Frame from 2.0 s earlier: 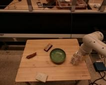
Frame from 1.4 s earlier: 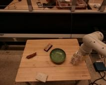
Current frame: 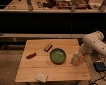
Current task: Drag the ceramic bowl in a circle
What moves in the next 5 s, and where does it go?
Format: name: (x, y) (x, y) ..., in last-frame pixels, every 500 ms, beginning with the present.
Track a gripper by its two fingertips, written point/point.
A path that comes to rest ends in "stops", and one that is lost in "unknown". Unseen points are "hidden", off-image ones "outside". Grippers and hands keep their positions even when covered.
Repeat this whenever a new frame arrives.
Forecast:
robot's right gripper: (81, 60)/(79, 50) (81, 60)/(79, 50) (81, 53)/(77, 43) (74, 48)/(67, 39) (72, 48)/(64, 39) (73, 42)/(63, 36) (72, 39)/(62, 37) (73, 41)/(63, 40) (70, 42)/(61, 43) (70, 42)/(61, 43) (67, 45)/(60, 46)

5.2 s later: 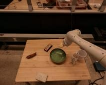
green ceramic bowl: (58, 56) (58, 56) (58, 56) (58, 56) (56, 57) (54, 56) (51, 55) (48, 53) (52, 54) (56, 57) (54, 62)
robot's right gripper: (66, 46)/(59, 47) (67, 48)/(60, 50) (67, 50)/(60, 51) (65, 52)/(60, 53) (64, 52)/(60, 54) (62, 53)/(59, 54) (58, 52)/(58, 52) (54, 49)/(54, 50) (59, 51)/(58, 51) (63, 54)/(62, 54) (62, 59)/(61, 59)

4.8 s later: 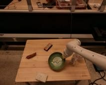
green ceramic bowl: (57, 61) (50, 64) (46, 64) (44, 63) (46, 61) (48, 59) (51, 62) (52, 67) (48, 67) (47, 63) (49, 59)
robot's right gripper: (64, 57)/(63, 57) (57, 59)/(56, 59) (51, 58)/(50, 58) (51, 58)/(50, 58) (52, 56)/(51, 56) (54, 54)/(53, 54) (59, 58)/(59, 58) (60, 64)/(59, 64) (55, 62)/(54, 63) (53, 58)/(52, 58) (55, 54)/(55, 54)

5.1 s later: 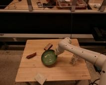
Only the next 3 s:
green ceramic bowl: (49, 58) (55, 59) (58, 61) (57, 64) (53, 63) (49, 63) (47, 63)
robot's right gripper: (56, 54)/(55, 54) (62, 56)/(61, 56) (66, 59)/(65, 59) (65, 63)/(64, 63) (60, 64)/(59, 64) (55, 61)/(55, 61) (53, 57)/(53, 57)

